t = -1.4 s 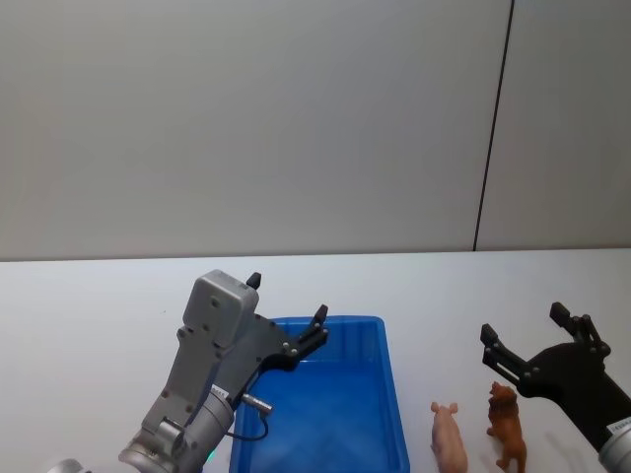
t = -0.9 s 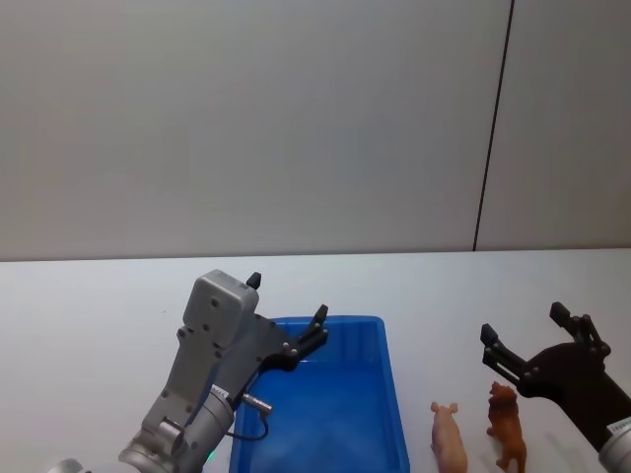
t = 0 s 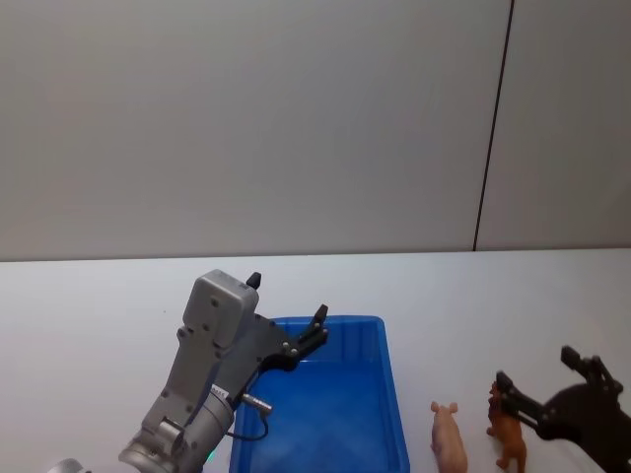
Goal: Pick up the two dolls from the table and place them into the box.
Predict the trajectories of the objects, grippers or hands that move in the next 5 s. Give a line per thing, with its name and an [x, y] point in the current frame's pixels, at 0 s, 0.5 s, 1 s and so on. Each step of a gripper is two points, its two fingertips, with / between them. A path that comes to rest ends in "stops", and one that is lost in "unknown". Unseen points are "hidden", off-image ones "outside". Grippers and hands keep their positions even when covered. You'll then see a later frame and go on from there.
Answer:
brown toy lion: [507, 427] [507, 427] [507, 427] [508, 415] [512, 387] [489, 356] [428, 323] [387, 349] [351, 389] [322, 422] [322, 422]
robot's right gripper: [500, 378]/[561, 352] [508, 427]/[567, 400] [498, 460]/[553, 435] [502, 459]/[534, 447] [515, 430]/[531, 424] [498, 370]/[514, 363] [435, 345]/[450, 336] [352, 366]/[374, 349] [339, 377]/[382, 344] [386, 385]/[435, 351] [422, 413]/[474, 382]

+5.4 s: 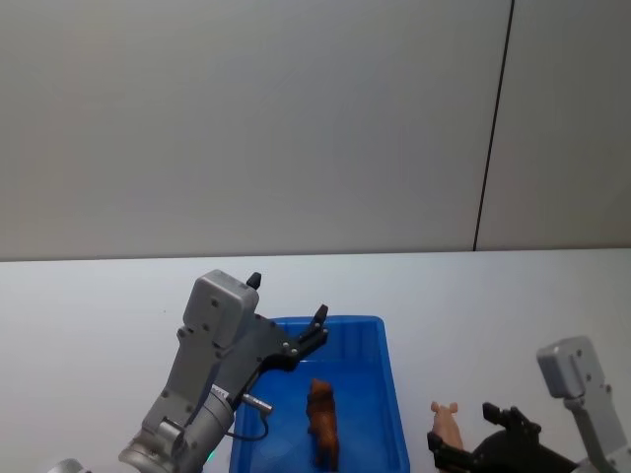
pink toy pig: [449, 441] [449, 439] [449, 424] [435, 394] [402, 356] [369, 318] [352, 369] [344, 403] stops
robot's left gripper: [256, 277]/[319, 309] [256, 277]/[319, 309] [256, 277]/[319, 309] [256, 277]/[319, 309] [256, 277]/[319, 309] [256, 277]/[319, 309] [256, 277]/[319, 309] [256, 277]/[319, 309] [256, 277]/[319, 309] [223, 287]/[287, 318] [157, 342]/[224, 369]
robot's right gripper: [430, 439]/[482, 410] [428, 460]/[473, 436] [435, 442]/[457, 430] [441, 395]/[460, 386] [407, 337]/[426, 326] [362, 328]/[380, 318] [334, 338]/[372, 317] [362, 335]/[412, 306] [406, 353]/[456, 322] [420, 360]/[470, 329] [424, 362]/[473, 331]

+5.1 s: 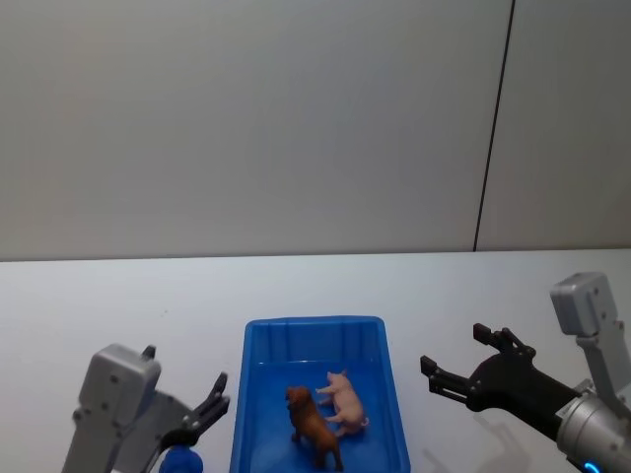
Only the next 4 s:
round blue toy: [181, 466] [181, 466] [181, 466] [181, 466] [179, 459] [174, 440] [206, 416] [248, 390] [281, 370]
robot's left gripper: [148, 354]/[216, 380] [131, 400]/[199, 425] [142, 434]/[206, 459] [151, 449]/outside [152, 453]/[202, 471] [158, 435]/[189, 447] [175, 356]/[201, 368] [247, 299]/[281, 320] [279, 274]/[333, 313]

